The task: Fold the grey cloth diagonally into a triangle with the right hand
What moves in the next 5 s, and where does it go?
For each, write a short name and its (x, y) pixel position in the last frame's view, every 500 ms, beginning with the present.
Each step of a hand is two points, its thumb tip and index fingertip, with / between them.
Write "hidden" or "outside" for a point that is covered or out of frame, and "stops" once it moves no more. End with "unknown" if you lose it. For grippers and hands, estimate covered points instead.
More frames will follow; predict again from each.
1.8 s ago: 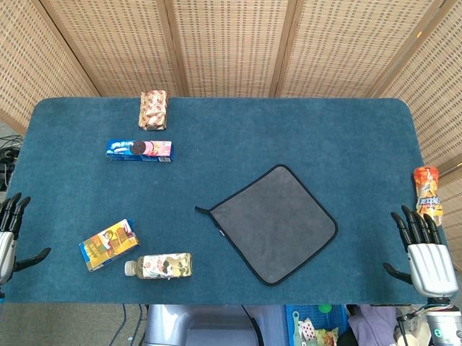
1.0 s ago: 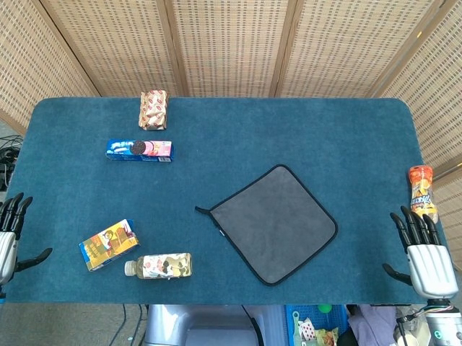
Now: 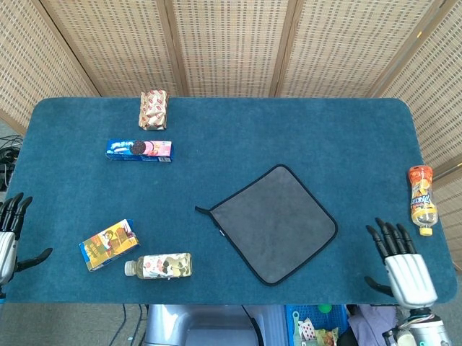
right robot hand: (365, 278)/(367, 226) (330, 290)/(326, 248) (301, 294)/(296, 260) (278, 296)/(272, 268) (275, 291)/(270, 263) (272, 290)/(267, 264) (270, 289)/(267, 263) (272, 287)/(269, 262) (273, 286)/(271, 261) stops

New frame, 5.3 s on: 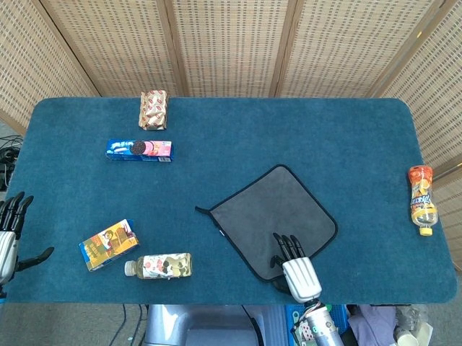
grey and green cloth: (274, 223) (274, 223) (274, 222) (274, 221) (274, 217) (274, 213) (274, 210) (274, 207) (275, 205) stops
right robot hand: (273, 282)/(272, 267) (275, 278)/(276, 271) (278, 275)/(280, 270) (279, 271)/(280, 266) (277, 254)/(278, 248) (275, 233)/(276, 227) (274, 213)/(276, 209) (273, 202)/(275, 197) (275, 192)/(277, 187) (279, 184)/(280, 179) (282, 180)/(284, 176)

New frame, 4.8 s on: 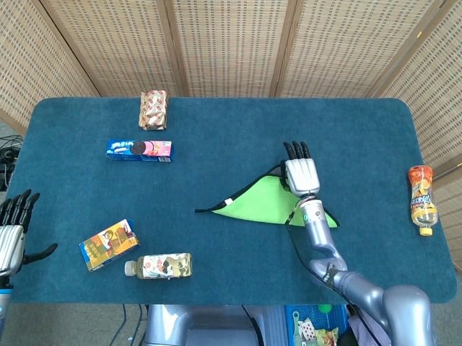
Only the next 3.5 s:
right robot hand: (282, 181)/(283, 177) (283, 180)/(284, 175) (286, 180)/(287, 175) (287, 178)/(289, 174) (289, 177)/(291, 173) (291, 180)/(290, 162) (294, 175)/(291, 146) (306, 189)/(300, 148)

